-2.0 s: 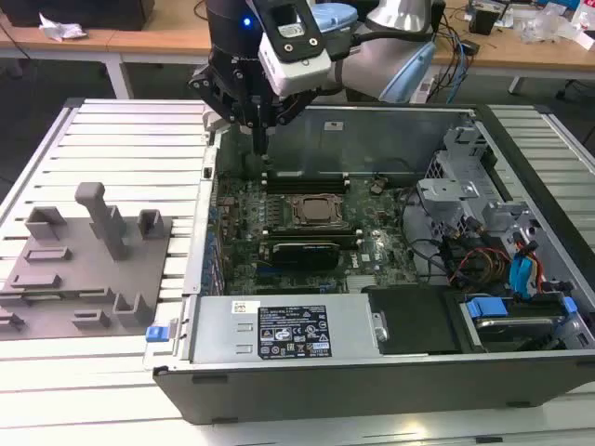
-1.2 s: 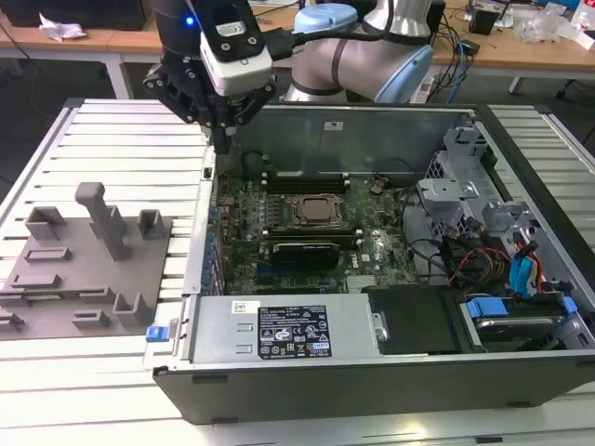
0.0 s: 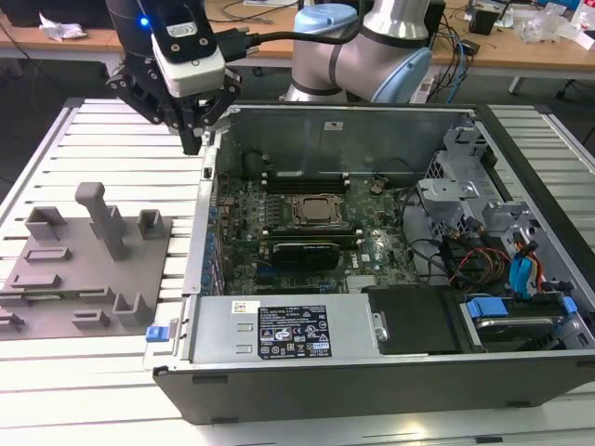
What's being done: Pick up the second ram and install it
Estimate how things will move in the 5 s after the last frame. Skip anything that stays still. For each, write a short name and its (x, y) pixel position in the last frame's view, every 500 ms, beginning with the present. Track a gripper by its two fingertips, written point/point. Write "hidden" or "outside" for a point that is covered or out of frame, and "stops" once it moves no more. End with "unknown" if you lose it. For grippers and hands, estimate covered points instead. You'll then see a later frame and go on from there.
black robot gripper: (189, 153)/(194, 153) (174, 154)/(179, 154) (160, 154)/(166, 154) (148, 155)/(153, 155) (136, 155)/(141, 155) (124, 155)/(129, 155) (111, 156)/(117, 156) (98, 156)/(104, 156) (87, 156)/(92, 156) (78, 157)/(84, 157) (67, 157)/(73, 157)

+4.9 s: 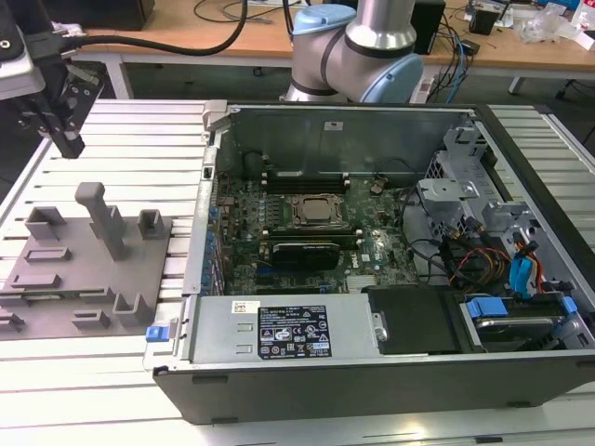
black robot gripper: (69, 157)/(74, 157) (61, 158)/(67, 158) (53, 158)/(59, 158) (42, 159)/(47, 159) (36, 160)/(42, 160) (30, 165)/(35, 165) (23, 172)/(28, 172) (17, 180)/(22, 180) (10, 188)/(16, 188) (4, 204)/(10, 204) (2, 210)/(7, 210)

